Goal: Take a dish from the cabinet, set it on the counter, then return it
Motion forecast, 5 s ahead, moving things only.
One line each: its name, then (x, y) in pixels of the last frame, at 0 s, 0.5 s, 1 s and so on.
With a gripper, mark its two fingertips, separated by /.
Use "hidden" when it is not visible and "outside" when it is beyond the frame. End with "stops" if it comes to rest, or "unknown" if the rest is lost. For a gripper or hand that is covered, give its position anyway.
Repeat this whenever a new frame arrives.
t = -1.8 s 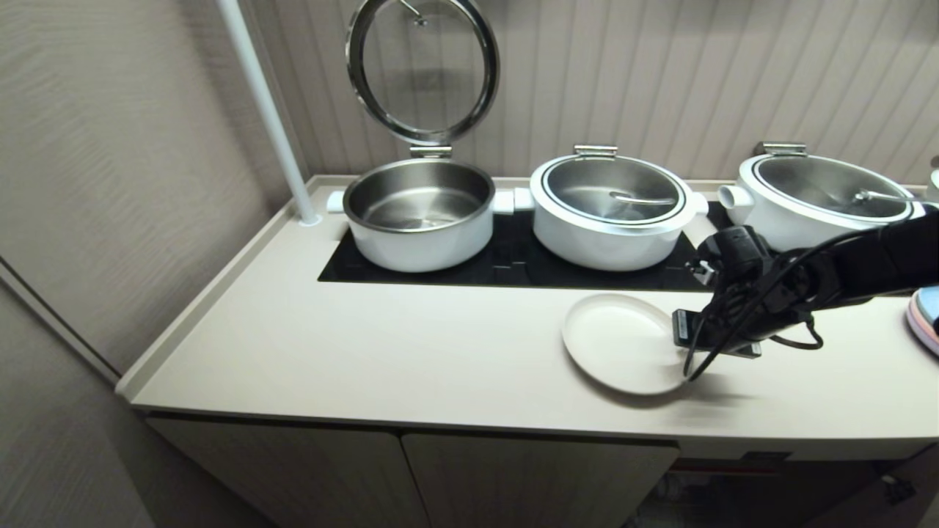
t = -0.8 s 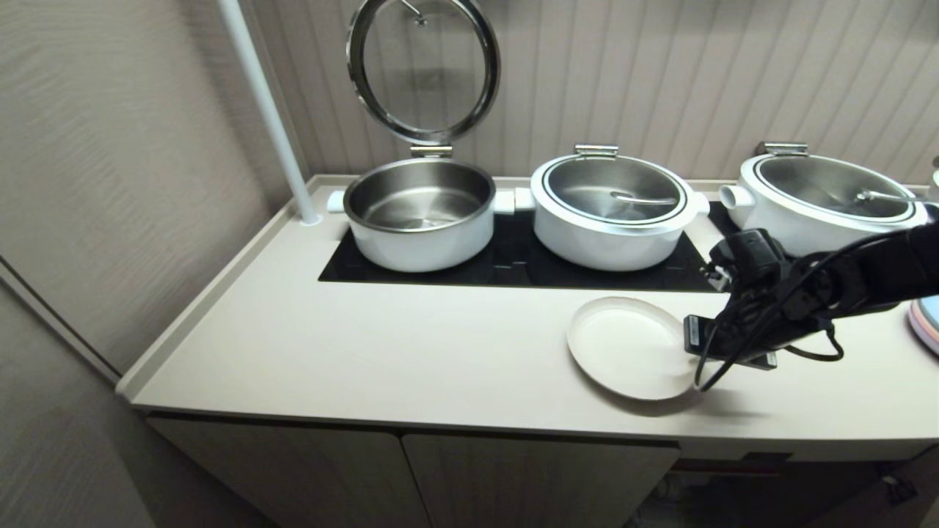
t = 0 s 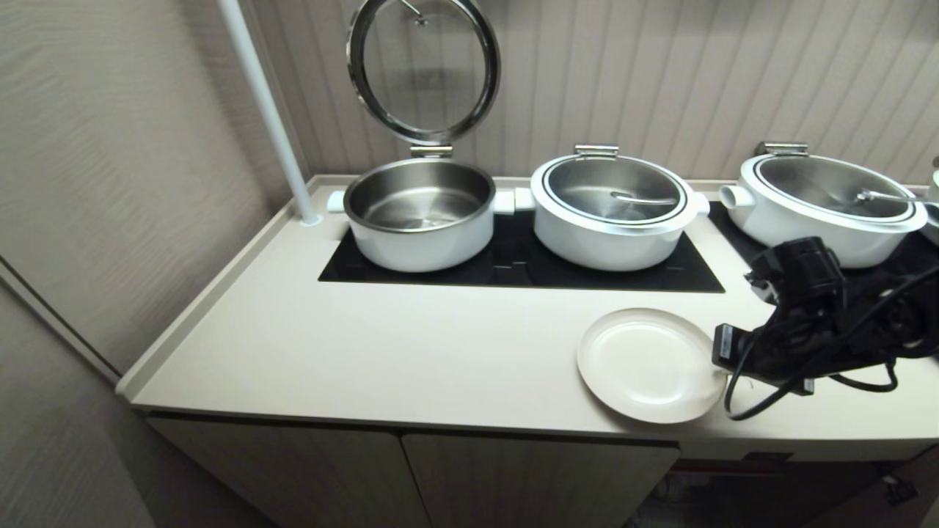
cream round plate: (651, 365) (653, 353) (668, 375) (688, 410) (712, 464) (726, 501) (731, 518) (732, 525) stops
robot's right gripper: (720, 372)/(724, 374) (723, 369)/(727, 371) (732, 381)/(736, 383) (769, 425)/(774, 427) (814, 494)/(819, 497) (828, 523)/(833, 525) outside outside outside stops

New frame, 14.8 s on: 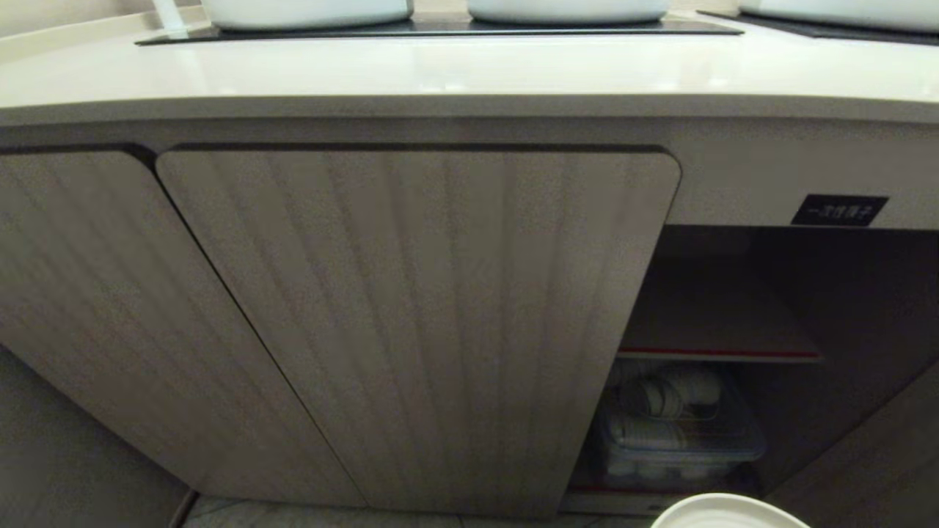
cream round plate: (732, 527) (733, 527) (733, 527) (736, 526) (748, 521) (763, 511) (780, 496) (790, 474) (781, 448) (766, 419) (751, 390)
robot's right gripper: outside outside outside outside outside outside outside outside (883, 499)/(888, 503) (850, 460)/(855, 464) (822, 428)/(826, 432)

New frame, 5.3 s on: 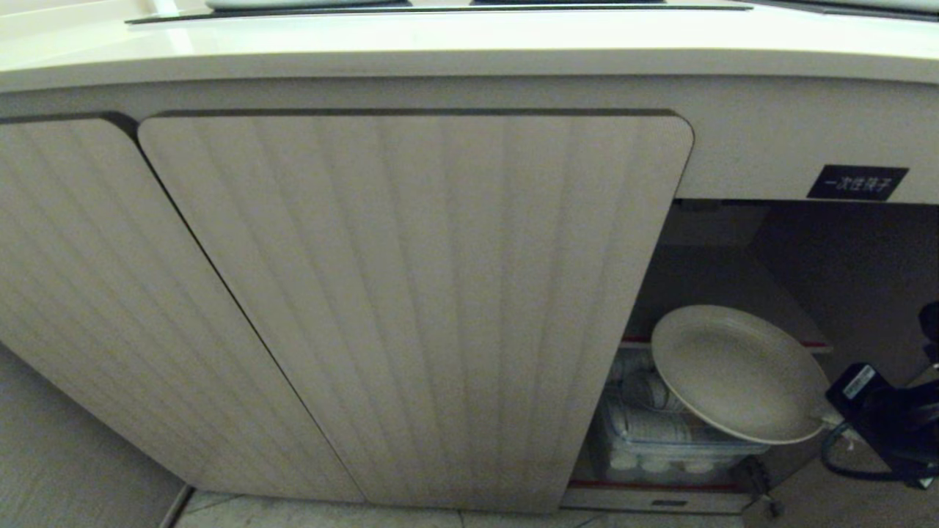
cream round plate: (742, 374) (737, 365) (733, 357) (730, 348) (728, 338) (724, 327) (722, 316) (722, 307) (723, 300) (724, 294) (725, 289)
robot's right gripper: (819, 420)/(823, 424) (810, 409)/(814, 413) (803, 403)/(806, 406) (798, 392)/(801, 396) (793, 384)/(796, 388) (786, 372)/(789, 376) (779, 359)/(782, 363) (777, 351)/(780, 354) (770, 346)/(773, 350) (769, 335)/(772, 339) (769, 333)/(771, 337)

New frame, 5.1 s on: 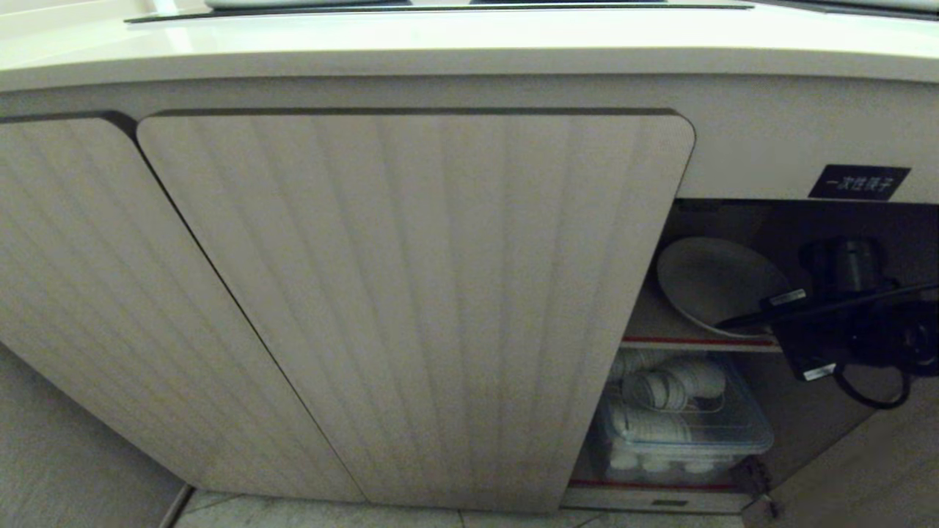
cream round plate: (725, 287) (722, 296) (715, 301) (712, 303) (713, 298) (713, 293) stops
robot's right gripper: (769, 335)/(771, 338) (768, 343)/(770, 347) (759, 349)/(762, 352) (756, 349)/(758, 352) (756, 341)/(758, 344) (754, 336)/(756, 339) stops

